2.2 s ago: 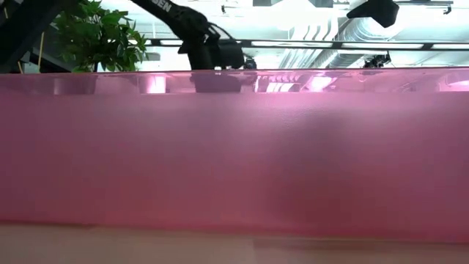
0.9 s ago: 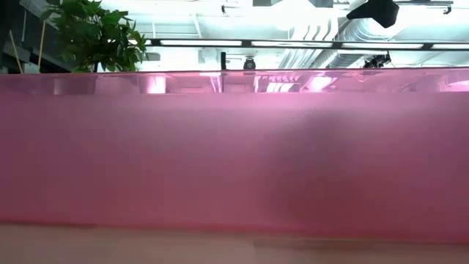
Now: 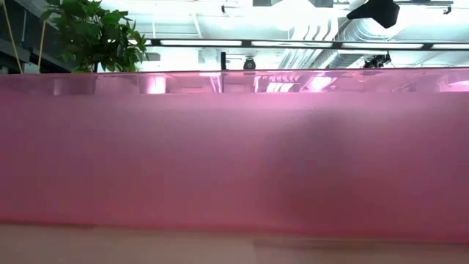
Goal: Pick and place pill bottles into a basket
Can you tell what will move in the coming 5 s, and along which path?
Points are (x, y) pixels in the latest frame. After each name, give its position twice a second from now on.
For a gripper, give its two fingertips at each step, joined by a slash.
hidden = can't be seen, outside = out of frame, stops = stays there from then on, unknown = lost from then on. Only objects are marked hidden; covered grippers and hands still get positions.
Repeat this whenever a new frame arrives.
white pill bottle: hidden hidden hidden hidden (181, 45) (182, 70) (194, 84) (214, 79) hidden hidden hidden
robot's left gripper: outside outside outside (184, 21)/(174, 1) (187, 35)/(175, 18) (192, 60)/(181, 47) (199, 74)/(186, 59) (222, 63)/(210, 46) (236, 84)/(226, 69) (249, 88)/(242, 74) (244, 109)/(236, 99)
robot's right gripper: outside/(347, 16) outside/(343, 22) outside/(339, 27) outside/(339, 26) outside/(334, 21) outside/(331, 16) outside/(324, 18) outside/(313, 19) stops

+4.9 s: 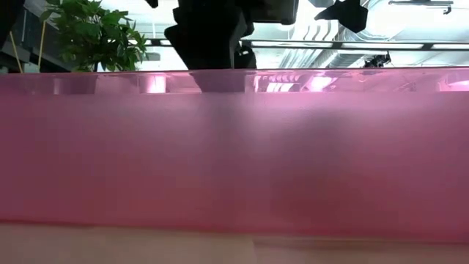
robot's left gripper: (243, 107)/(235, 97) (247, 108)/(240, 96) (257, 104)/(252, 90) (254, 117)/(249, 104) (283, 73)/(281, 38) outside outside outside outside (233, 15)/(237, 3) (231, 50)/(234, 38)
robot's right gripper: outside/(312, 18) outside/(312, 18) outside/(312, 18) outside/(312, 17) outside/(313, 15) outside/(315, 11) outside/(321, 8) outside/(337, 1) outside/(340, 3) outside/(340, 3) outside/(344, 6)

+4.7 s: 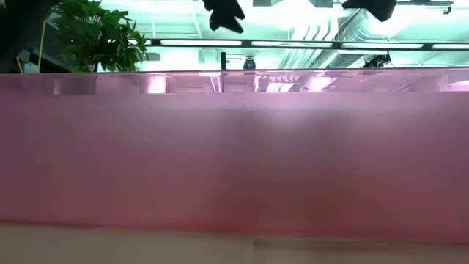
robot's left gripper: (241, 24)/(243, 9) (227, 74)/(230, 63) (231, 99)/(236, 92) (240, 108)/(247, 104) (239, 112)/(251, 106) (238, 127)/(254, 120) (239, 128)/(257, 120) (240, 138)/(259, 132) (241, 145)/(260, 140) (240, 147)/(252, 145) (241, 146)/(251, 144)

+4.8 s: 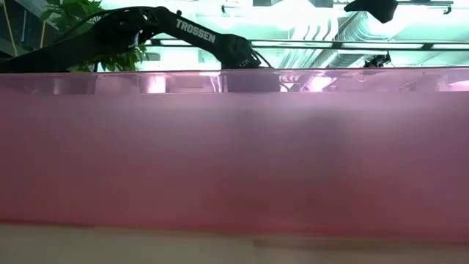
amber pill bottle: hidden hidden hidden hidden (232, 6) hidden hidden (179, 51) hidden hidden hidden
robot's left gripper: (241, 147)/(251, 145) (242, 136)/(252, 134) (241, 93)/(250, 88) (232, 45)/(240, 35) outside outside outside (187, 45)/(172, 19) (204, 93)/(198, 80) (215, 96)/(213, 88) (226, 99)/(227, 92)
robot's right gripper: outside/(344, 8) outside/(344, 9) outside/(344, 9) outside/(344, 10) outside/(344, 10) outside/(344, 11) outside/(339, 17) outside/(318, 12) outside/(318, 7) stops

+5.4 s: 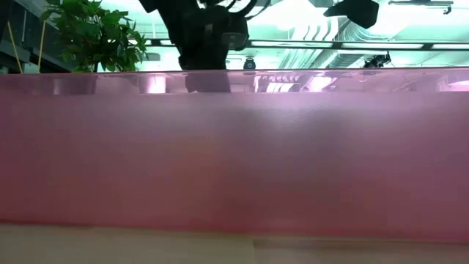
robot's left gripper: (230, 98)/(233, 91) (228, 57)/(233, 48) (213, 12)/(218, 0) outside outside outside outside outside (116, 8)/outside (103, 12)/outside (97, 41)/(93, 26)
robot's right gripper: outside/(321, 13) outside/(321, 24) (329, 10)/(327, 39) (332, 18)/(330, 45) (332, 11)/(329, 39) (340, 24)/(343, 49) (324, 71)/(332, 90) (316, 83)/(329, 97) (304, 75)/(315, 88) (308, 80)/(318, 91) (302, 86)/(314, 98)

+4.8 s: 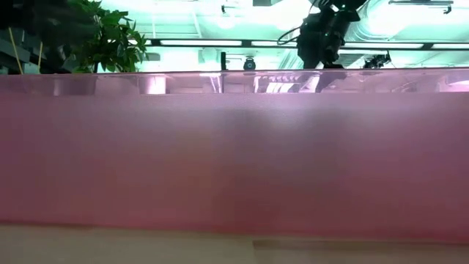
robot's left gripper: (101, 26)/(97, 10) (94, 47)/(91, 33) stops
robot's right gripper: (303, 79)/(315, 91) (295, 102)/(308, 111) (279, 119)/(293, 126) (276, 121)/(292, 129) (280, 136)/(296, 143) (272, 141)/(290, 149) (275, 149)/(291, 155) (282, 150)/(290, 153) (284, 148)/(292, 151) (264, 108)/(271, 112) (234, 38)/(240, 47)

